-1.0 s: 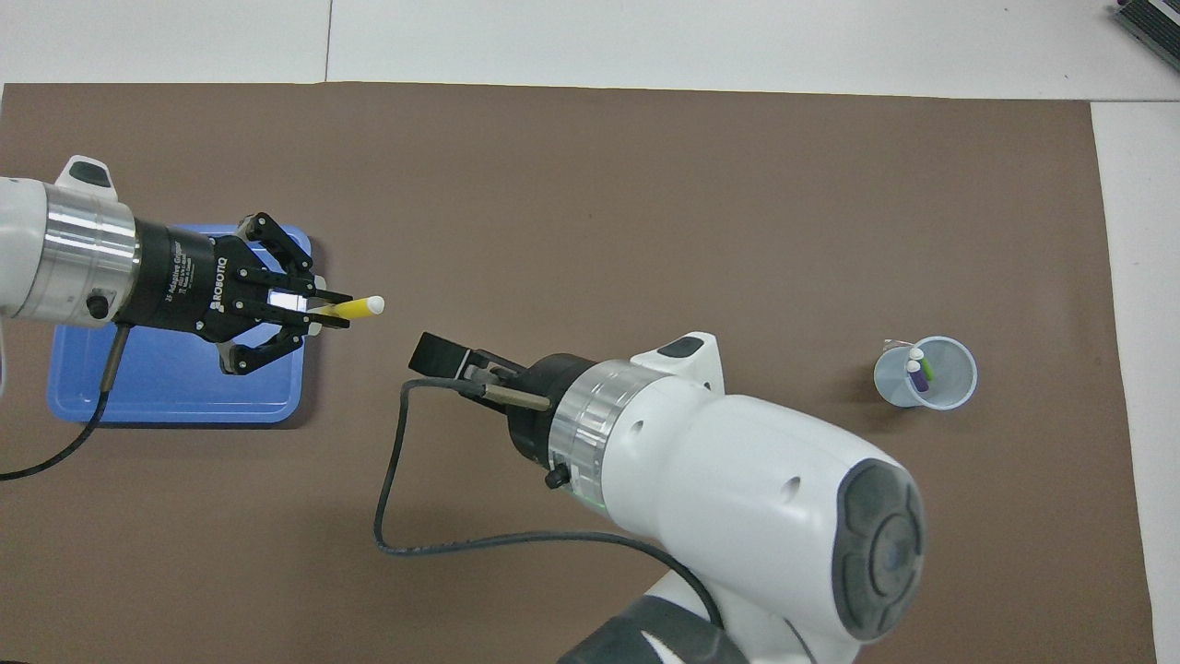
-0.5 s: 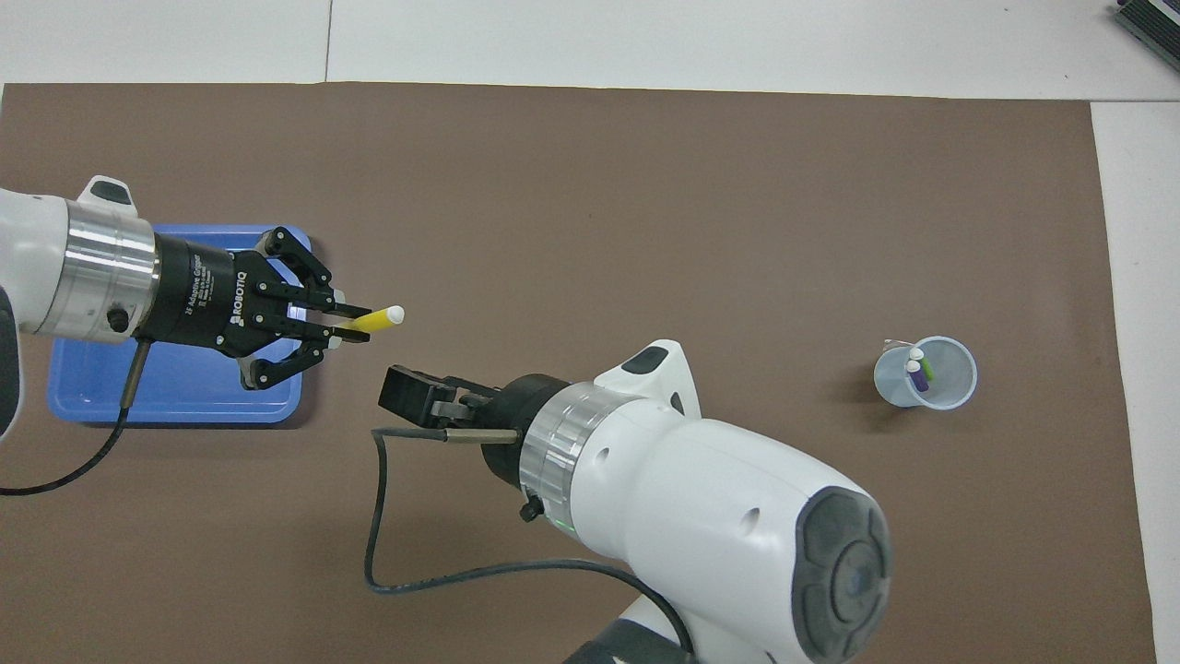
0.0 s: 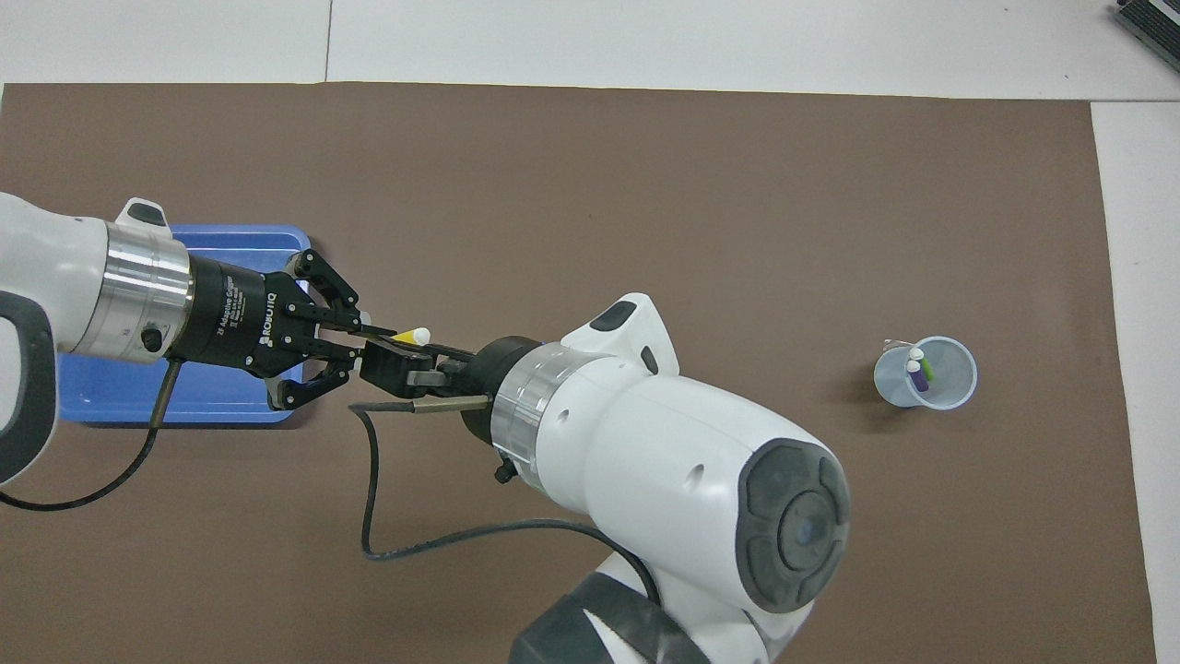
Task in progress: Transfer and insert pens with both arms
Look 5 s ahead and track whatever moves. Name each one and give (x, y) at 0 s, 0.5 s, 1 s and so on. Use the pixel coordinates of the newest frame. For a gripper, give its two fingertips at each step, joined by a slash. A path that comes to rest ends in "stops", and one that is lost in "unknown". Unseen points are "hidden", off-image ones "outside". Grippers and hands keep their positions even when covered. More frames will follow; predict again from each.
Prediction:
yellow pen: (393, 339) (398, 339) hidden hidden hidden (479, 367) (657, 381) (769, 384) hidden hidden (926, 367)
robot's left gripper: (388, 337)/(387, 354) (394, 340)/(393, 357) (398, 342)/(396, 359) (401, 342)/(400, 359) (404, 343)/(402, 360) (418, 323)/(410, 403) (397, 312)/(386, 408) (360, 302)/(350, 396) (332, 293)/(323, 387) (338, 292)/(327, 386) (285, 288)/(252, 375)
robot's right gripper: (480, 359)/(383, 348) (466, 353)/(391, 343) (456, 343)/(396, 335) (439, 340)/(408, 336) (432, 339)/(414, 337) (484, 350)/(467, 349) (666, 369)/(650, 372) (860, 346)/(847, 355) (944, 311)/(935, 323) (935, 323)/(923, 339) (999, 305)/(943, 365)

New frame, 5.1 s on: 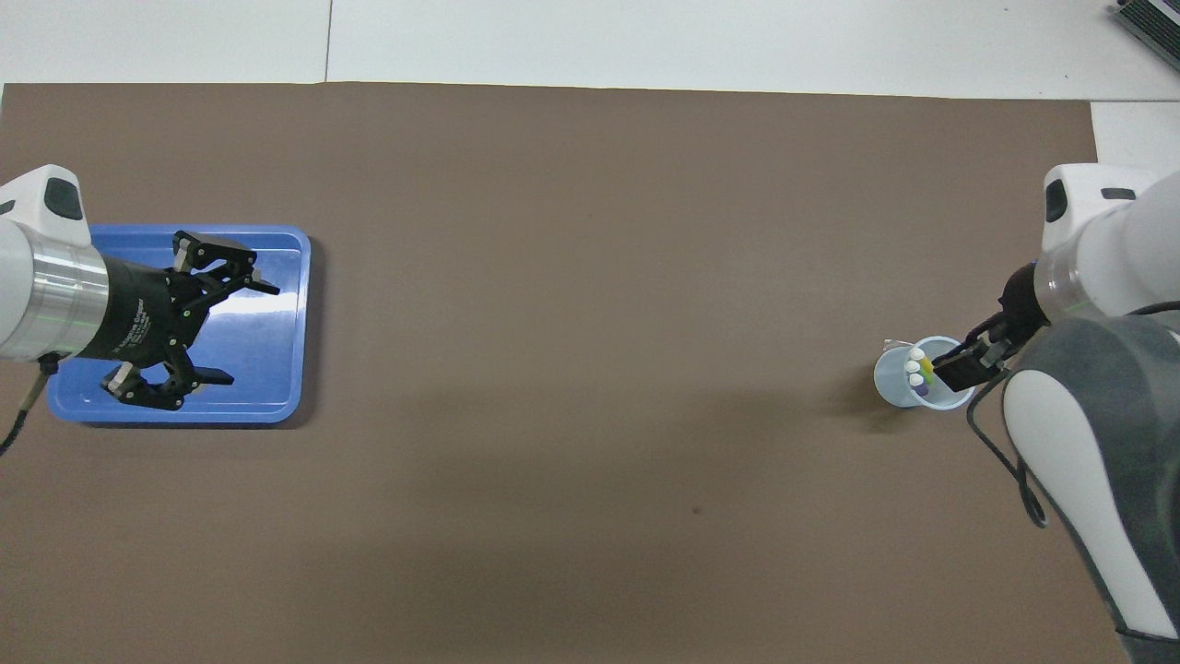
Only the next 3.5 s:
robot's left gripper: (264, 289)/(222, 371) (138, 298)/(51, 340) (100, 295)/outside (126, 280)/(25, 280) (127, 261)/(23, 259) (118, 300)/(14, 298) (113, 301)/(9, 300) (106, 300)/(1, 299)
robot's right gripper: (1008, 307)/(944, 365) (989, 317)/(914, 372) (1008, 306)/(923, 343) (1022, 304)/(935, 339) (1037, 307)/(948, 337) (1059, 305)/(968, 331) (1094, 310)/(999, 334) (1120, 324)/(1022, 347)

